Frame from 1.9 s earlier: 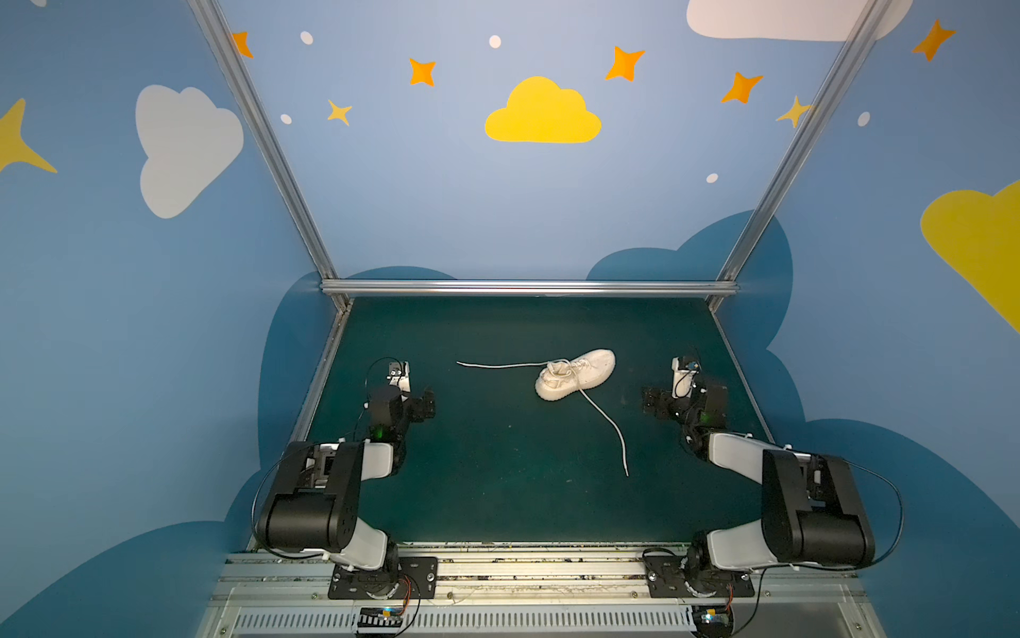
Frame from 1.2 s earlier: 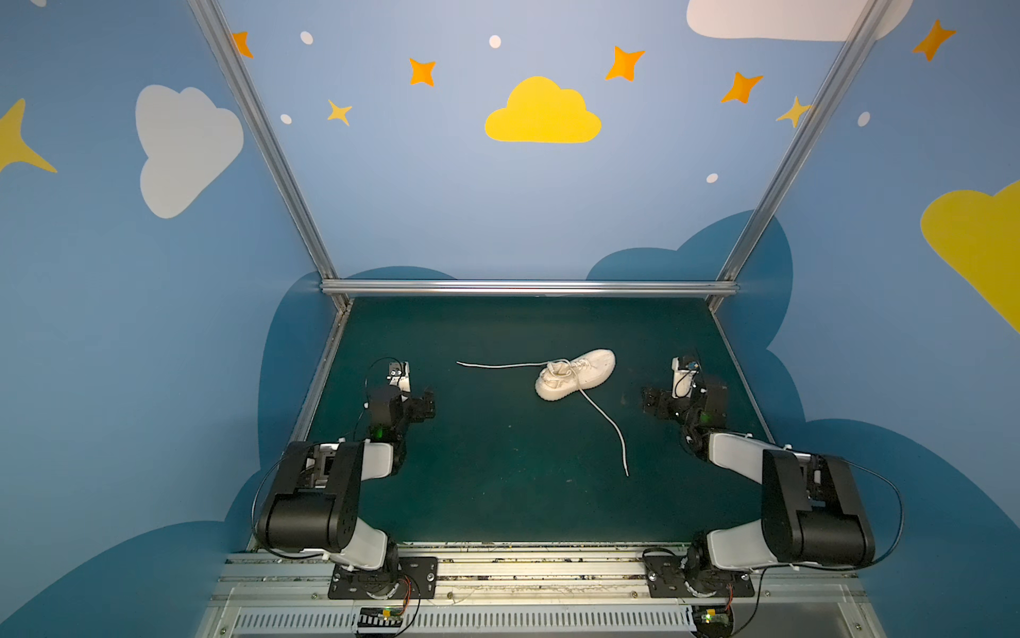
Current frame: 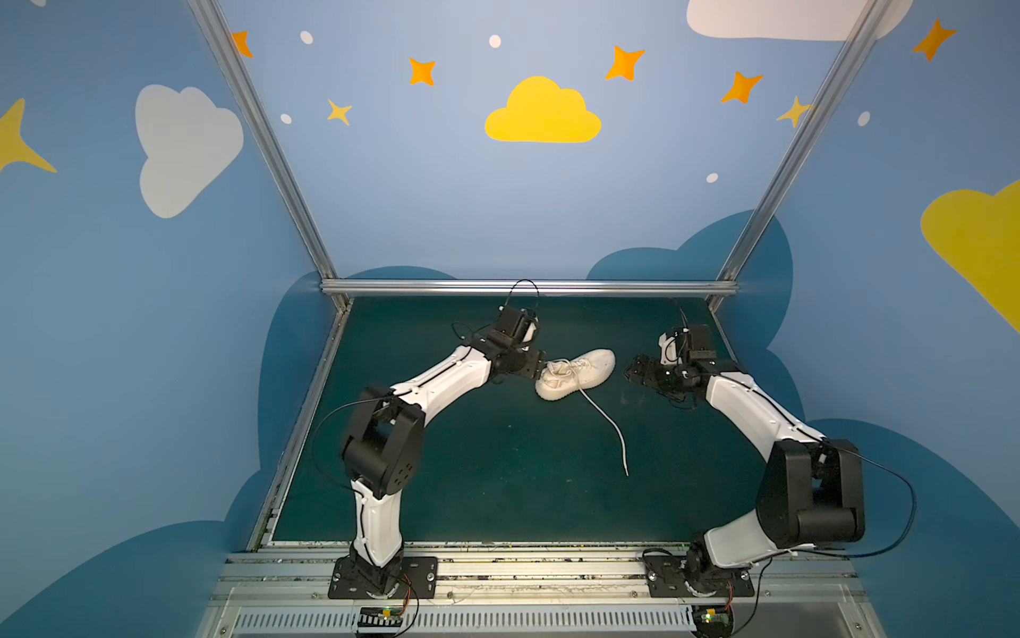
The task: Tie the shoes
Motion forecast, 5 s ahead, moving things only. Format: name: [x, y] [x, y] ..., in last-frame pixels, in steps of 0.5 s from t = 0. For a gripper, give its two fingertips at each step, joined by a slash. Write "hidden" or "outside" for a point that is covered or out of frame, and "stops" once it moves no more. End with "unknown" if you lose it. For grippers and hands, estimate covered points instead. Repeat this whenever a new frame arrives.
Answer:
white shoe with laces: [575, 375] [575, 375] [575, 375] [575, 376] [568, 388] [556, 396] [548, 404] [543, 412] stops
left gripper: [545, 357]/[539, 378] [561, 359]/[552, 374] [560, 366]/[553, 376] [559, 373]/[554, 379] [558, 390]/[553, 395] [557, 411]/[552, 416] [556, 423]/[551, 428] [556, 434]/[550, 439] [556, 431]/[546, 443] [516, 408]/[497, 424] [482, 382]/[455, 399]
right gripper: [631, 360]/[630, 380] [621, 358]/[622, 377] [608, 359]/[622, 381] [595, 361]/[621, 385] [580, 362]/[607, 390] [568, 361]/[587, 393] [553, 364]/[574, 394] [540, 367]/[566, 394] [539, 370]/[566, 393] [579, 389]/[608, 418] [616, 408]/[646, 444]

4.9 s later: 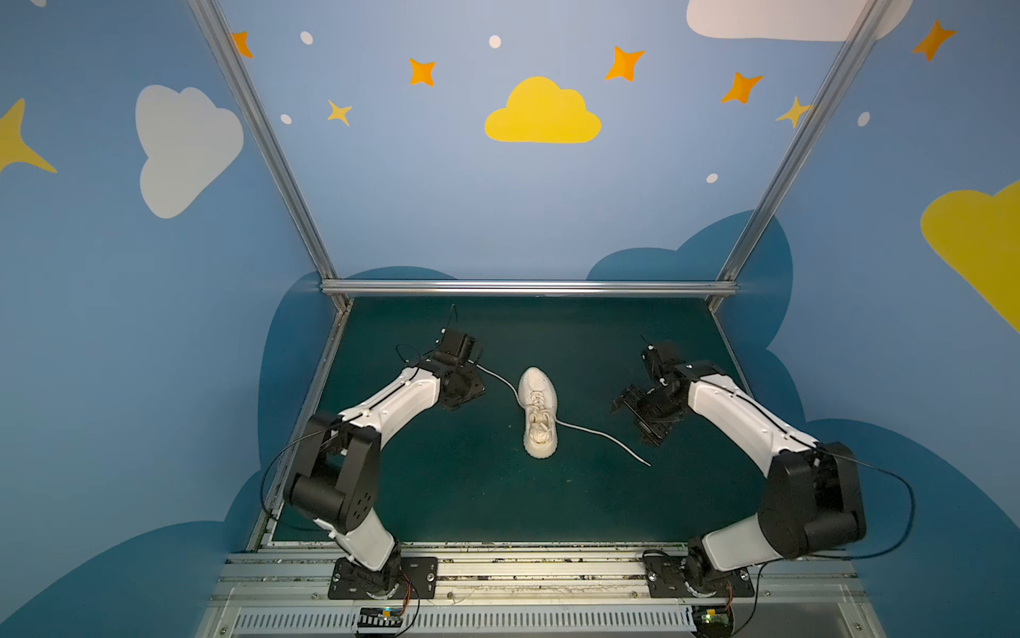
left gripper: [483, 389]/[456, 407] [480, 362]/[453, 378] [480, 364]/[454, 378] [477, 365]/[461, 372] [475, 365]/[470, 367] [481, 359]/[477, 360] [481, 365]/[477, 367] [481, 365]/[477, 367] [481, 370]/[477, 372] [480, 381]/[477, 382] [481, 390]/[478, 391]
right gripper: [614, 405]/[644, 440] [623, 415]/[653, 456] [620, 421]/[650, 461] [616, 421]/[646, 464] [617, 422]/[644, 463] [618, 426]/[639, 458] [618, 435]/[633, 454] [618, 442]/[626, 449] [615, 434]/[620, 438] [592, 394]/[596, 397] [549, 373]/[553, 376]

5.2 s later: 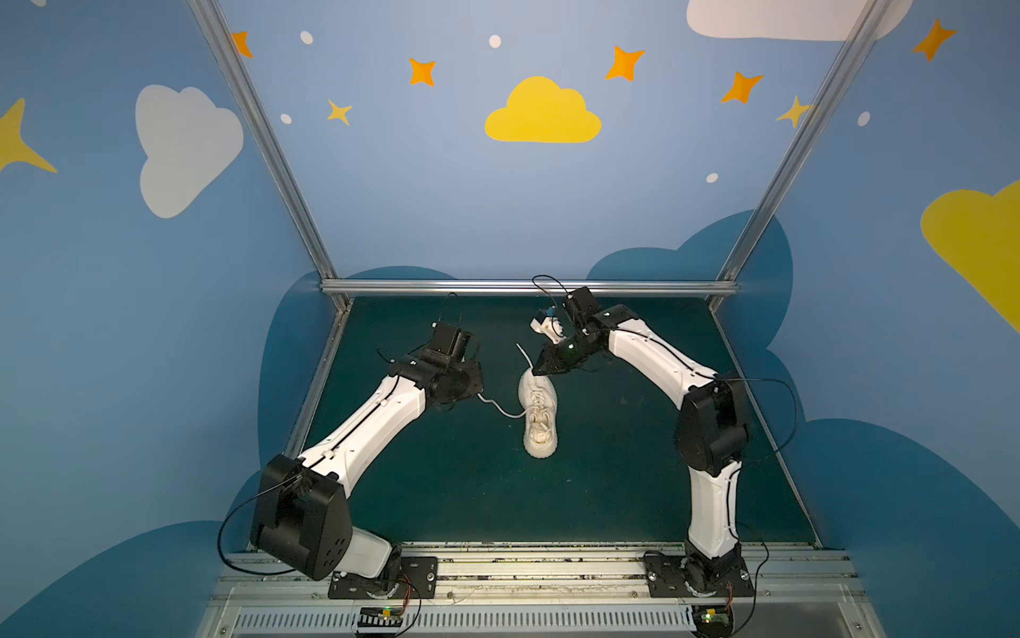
left gripper: [481, 392]/[478, 394] [481, 399]/[478, 401] [491, 380]/[488, 383] [511, 360]/[508, 363] [584, 359]/[581, 362] [611, 393]/[608, 396] [619, 408]/[616, 412] [622, 402]/[612, 411] [612, 392]/[597, 403] [591, 386]/[578, 395] [570, 382]/[560, 390]
right gripper: [532, 370]/[535, 373] [514, 381]/[518, 386] [535, 368]/[540, 374] [567, 354]/[573, 363] [619, 366]/[634, 378] [641, 371]/[662, 387] [642, 372]/[664, 390] [630, 386]/[651, 404] [618, 398]/[640, 416] [612, 404]/[635, 421] [604, 413]/[627, 430]

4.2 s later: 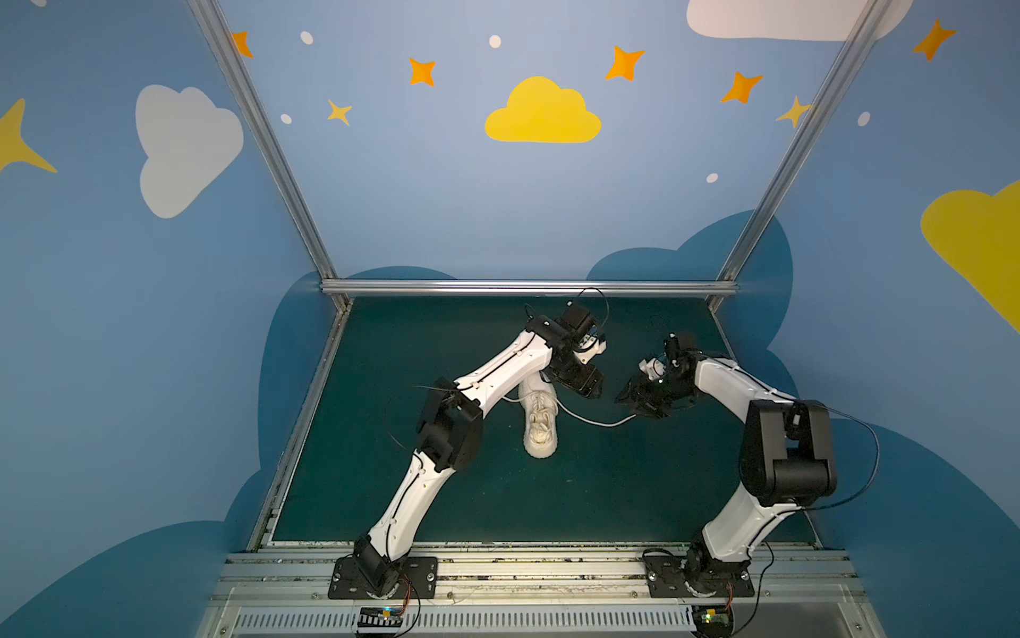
left gripper: [602, 388]/[588, 397] [581, 384]/[570, 393] [560, 381]/[551, 388] [551, 382]/[544, 388] stops
right gripper: [617, 399]/[639, 416] [608, 408]/[631, 425] [600, 417]/[623, 434] [595, 432]/[615, 447] [594, 443]/[609, 456] [593, 444]/[605, 456] [594, 446]/[602, 453] [595, 447]/[601, 451] [596, 447]/[601, 448] stops

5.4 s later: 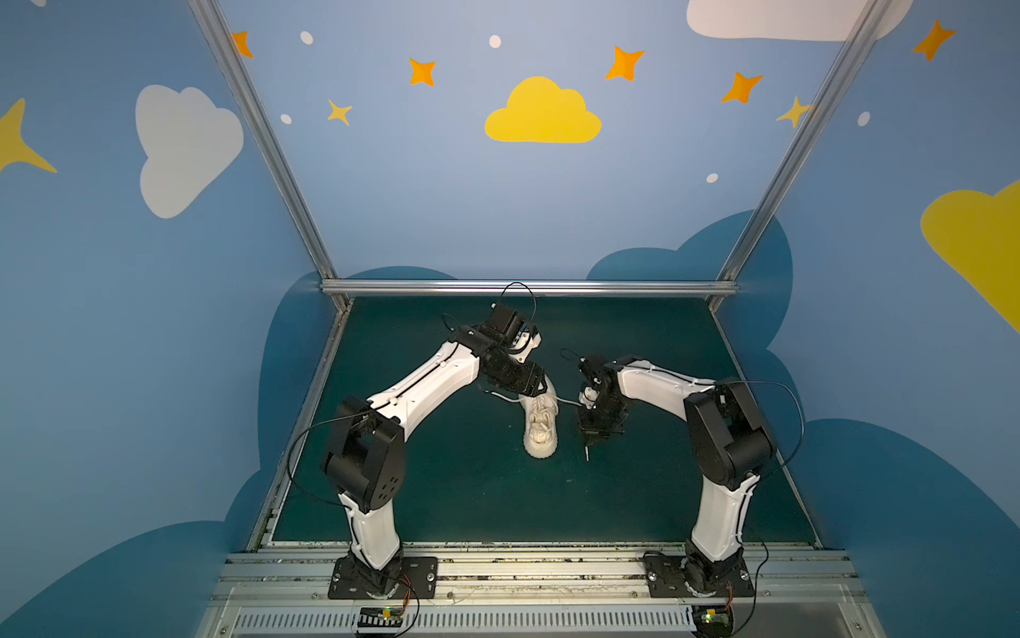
right gripper: [583, 440]/[588, 442] [575, 410]/[579, 413] [567, 398]/[569, 401] [561, 392]/[562, 396] [558, 394]/[559, 397] [558, 397]/[559, 400] [554, 398]/[556, 401] [550, 395]/[552, 398] stops

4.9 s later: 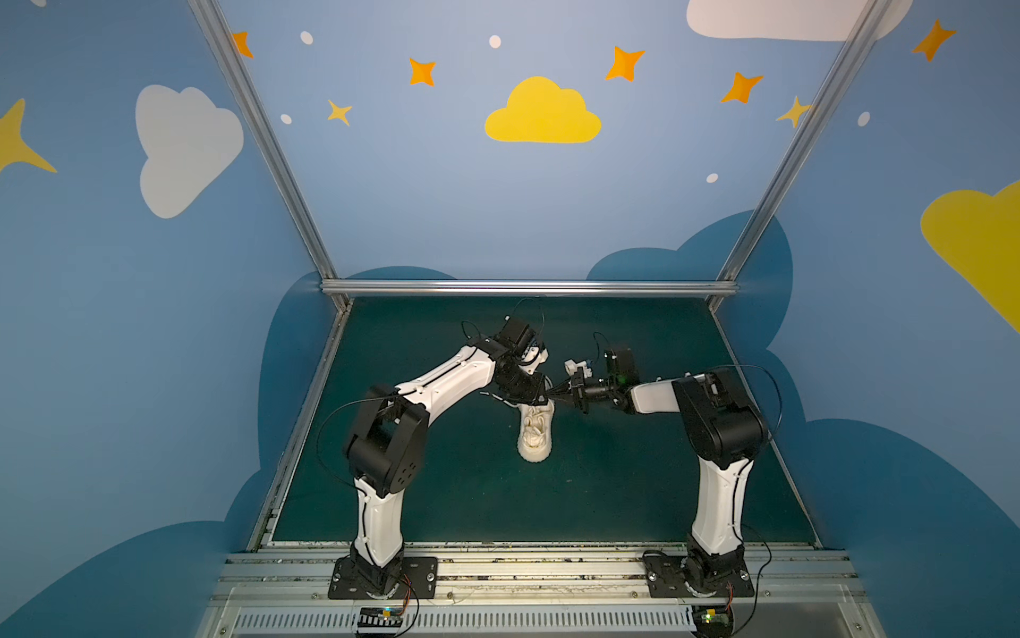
left gripper: [548, 402]/[542, 407] [548, 403]/[541, 408] [547, 404]/[542, 408] [540, 402]/[536, 405] [534, 394]/[530, 397] [531, 382]/[528, 385] [529, 377]/[526, 381] [509, 383]/[501, 390] [497, 390]/[486, 404] [506, 393]/[495, 416] [513, 390]/[505, 415]
right gripper: [545, 392]/[548, 397] [545, 392]/[548, 397] [545, 391]/[548, 400] [551, 387]/[553, 397] [557, 384]/[559, 394] [551, 383]/[555, 391] [530, 376]/[536, 386] [531, 376]/[535, 382] [535, 377]/[538, 380] stops

